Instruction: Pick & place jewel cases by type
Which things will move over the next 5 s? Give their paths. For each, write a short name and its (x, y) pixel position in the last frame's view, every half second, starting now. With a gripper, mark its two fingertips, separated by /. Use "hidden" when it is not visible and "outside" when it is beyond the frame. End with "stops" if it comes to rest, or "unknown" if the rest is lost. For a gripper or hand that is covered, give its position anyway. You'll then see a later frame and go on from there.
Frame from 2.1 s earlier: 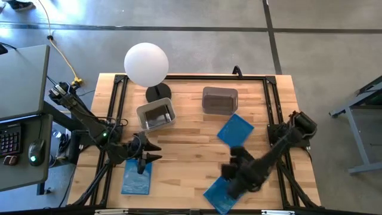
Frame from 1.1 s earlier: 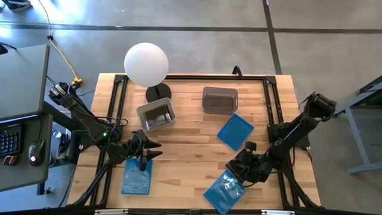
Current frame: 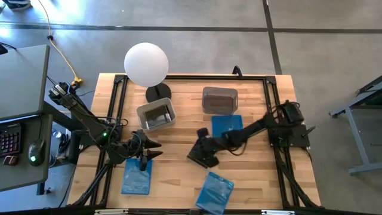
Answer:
robot's left gripper: (162, 146)/(163, 153) (162, 150)/(162, 157) (175, 146)/(178, 150) (183, 144)/(186, 147) (185, 145)/(189, 148) (191, 148)/(194, 151) (191, 148)/(195, 151) (191, 147)/(195, 150) (191, 147)/(195, 150) (193, 147)/(197, 151) (194, 146)/(198, 150)
robot's right gripper: (195, 153)/(193, 149) (189, 153)/(187, 149) (210, 162)/(208, 158) (212, 161)/(210, 158) (213, 160)/(211, 155) (212, 158)/(210, 152) (216, 155)/(213, 150) (219, 156)/(216, 151) (215, 155)/(212, 150) (212, 153)/(209, 149) (211, 155)/(208, 150)

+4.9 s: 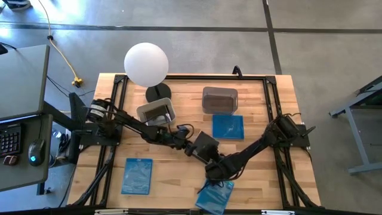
black CD jewel case: (204, 148) (206, 157) (205, 167) (205, 164) (205, 161) (204, 159) (204, 159) (206, 162) (206, 167) (205, 177) (205, 180)
robot's left gripper: (194, 146)/(197, 149) (194, 155)/(197, 158) (190, 167)/(192, 171) (189, 164)/(192, 167) (188, 157)/(192, 160) (190, 150)/(194, 153) (193, 151)/(196, 153) (197, 156)/(200, 158) (197, 156)/(200, 159) (199, 165)/(203, 167) (200, 165)/(203, 166)
robot's right gripper: (211, 154)/(208, 150) (214, 163)/(211, 158) (217, 180)/(214, 174) (215, 180)/(211, 176) (218, 170)/(215, 167) (219, 164)/(216, 161) (223, 156)/(219, 153) (218, 154)/(214, 152) (217, 159)/(214, 156) (215, 155)/(214, 154) (217, 160)/(217, 159)

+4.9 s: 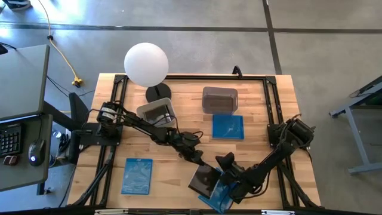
black CD jewel case: (205, 180) (204, 180) (201, 178) (200, 179) (200, 180) (200, 181) (202, 181) (203, 181) (203, 180) (197, 173) (189, 164)
blue Blu-ray case: (218, 191) (218, 191) (217, 191) (217, 191) (216, 189) (215, 186) (215, 182) stops
robot's left gripper: (200, 165)/(204, 166) (199, 164)/(202, 166) (192, 164)/(196, 166) (192, 166)/(197, 168) (192, 166)/(196, 168) (194, 166)/(198, 168) (200, 166)/(204, 167) (203, 164)/(207, 165) (208, 152)/(210, 152) (204, 144)/(199, 143) (176, 172)/(166, 172)
robot's right gripper: (216, 158)/(216, 157) (220, 180)/(219, 178) (216, 183)/(215, 181) (212, 181)/(209, 178) (215, 182)/(211, 178) (210, 175)/(207, 172) (208, 170)/(207, 169) (211, 171)/(210, 170) (211, 175)/(211, 174) (206, 168)/(206, 168) (197, 160)/(197, 159)

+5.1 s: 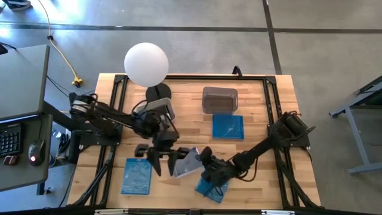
black CD jewel case: (187, 162) (178, 142) (168, 124) (167, 123) (167, 121) (166, 120) (164, 119) stops
robot's left gripper: (171, 176)/(161, 176) (181, 154)/(178, 160) (169, 139)/(166, 146) (168, 136)/(166, 143) (168, 134)/(167, 141) (168, 134)/(168, 140) (164, 144)/(164, 151) (163, 159)/(165, 167) (167, 155)/(169, 162) (188, 162)/(191, 168) (197, 168)/(200, 172)
robot's right gripper: (195, 157)/(195, 156) (183, 138)/(183, 137) (173, 122)/(173, 121) (168, 120)/(168, 119) (171, 122)/(169, 118) (174, 126)/(172, 121) (201, 136)/(199, 130) (228, 143)/(228, 136) (225, 162)/(225, 154) (228, 188)/(224, 179) (230, 186)/(225, 180)

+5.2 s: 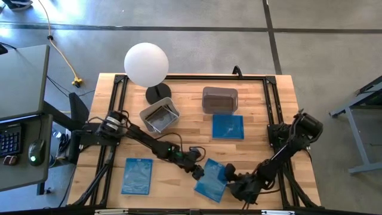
blue Blu-ray case: (213, 180) (212, 178) (210, 176) (212, 177) (216, 175) (223, 170) (224, 153) (226, 121) (224, 104) (218, 103) (217, 103)
robot's left gripper: (200, 172)/(203, 176) (202, 174)/(205, 178) (201, 173)/(205, 177) (205, 173)/(208, 178) (210, 175)/(211, 176) (219, 169)/(219, 169) (219, 163)/(219, 163) (224, 119)/(224, 119) (215, 93)/(215, 93) (213, 90)/(213, 92) (213, 89)/(213, 96)
robot's right gripper: (226, 182)/(221, 177) (222, 180)/(218, 176) (221, 174)/(218, 172) (222, 177)/(218, 174) (226, 175)/(224, 172) (233, 184)/(233, 179) (242, 188)/(245, 182) (234, 180)/(237, 174) stops

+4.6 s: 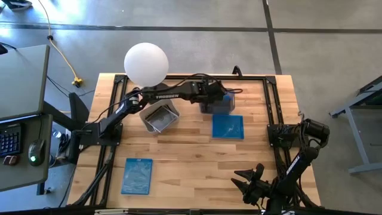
blue Blu-ray case: (137, 176) (137, 176) (137, 176) (137, 176) (137, 176) (141, 175) (156, 168) (168, 162) (168, 162) (168, 162) (175, 162)
robot's left gripper: (212, 90)/(212, 94) (214, 92)/(214, 98) (212, 107)/(212, 114) (186, 102)/(188, 110) (165, 134)/(165, 142) (138, 176)/(139, 183) (164, 166)/(163, 173) (165, 161)/(166, 167) (149, 159)/(152, 164) (155, 160)/(160, 164) (160, 161)/(165, 163)
robot's right gripper: (232, 179)/(235, 173) (232, 179)/(235, 172) (225, 171)/(227, 164) (214, 148)/(216, 140) (204, 142)/(205, 134) (204, 138)/(205, 131) (194, 145)/(193, 137) (197, 156)/(194, 149) (198, 159)/(194, 152) (198, 163)/(194, 155) (192, 162)/(188, 157)

